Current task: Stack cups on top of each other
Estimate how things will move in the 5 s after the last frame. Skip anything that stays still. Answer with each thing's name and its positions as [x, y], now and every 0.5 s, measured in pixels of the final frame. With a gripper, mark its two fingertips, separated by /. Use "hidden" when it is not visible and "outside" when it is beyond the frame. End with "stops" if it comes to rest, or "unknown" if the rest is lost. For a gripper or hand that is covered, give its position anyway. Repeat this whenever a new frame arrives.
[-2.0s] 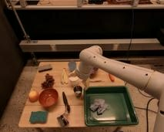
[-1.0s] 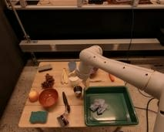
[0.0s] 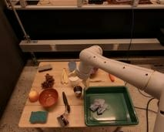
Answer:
green plastic tray: [110, 106] [110, 106] [110, 106] [110, 106] [110, 106] [110, 106] [110, 106] [110, 106] [109, 106] [109, 106] [107, 107]
robot's right gripper: [84, 87]/[69, 77] [87, 87]/[73, 76] [94, 89]/[81, 75] [89, 92]/[77, 79] [88, 95]/[77, 81] [87, 99]/[77, 84] [85, 103]/[75, 88] [83, 103]/[75, 89] [84, 103]/[77, 89] [83, 102]/[77, 92] [83, 102]/[77, 92]

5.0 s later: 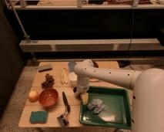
green plastic tray: [107, 107] [102, 109] [100, 109] stops
crumpled grey cloth: [96, 106] [93, 106] [92, 106] stops
robot's right gripper: [83, 102]/[77, 92] [83, 102]/[77, 92] [83, 102]/[77, 92] [81, 98]/[76, 88] [77, 95]/[73, 84] [77, 97]/[74, 86] [77, 97]/[74, 86] [77, 96]/[75, 85] [77, 96]/[76, 85] [78, 94]/[77, 82] [77, 94]/[77, 82]

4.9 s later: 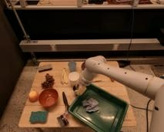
small metal cup: [77, 91] [77, 91] [77, 91] [77, 91] [77, 90] [77, 90] [77, 90] [77, 89] [76, 87] [75, 80] [73, 68]
robot's right gripper: [78, 93]/[77, 82] [77, 94]/[77, 83] [75, 94]/[76, 83] [75, 93]/[76, 85] [75, 93]/[75, 85] [75, 93]/[75, 86] [75, 94]/[75, 87] [74, 93]/[74, 89] [75, 89]/[75, 89] [77, 85]/[76, 84] [73, 70]/[73, 70]

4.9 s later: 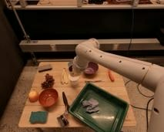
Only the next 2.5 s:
small metal cup: [73, 70] [71, 59] [72, 58] [71, 58] stops
robot's right gripper: [74, 74]/[74, 73] [72, 63]/[71, 62] [72, 62]/[72, 61] [75, 57]/[75, 56] [71, 58]/[71, 57] [72, 61]/[71, 60]

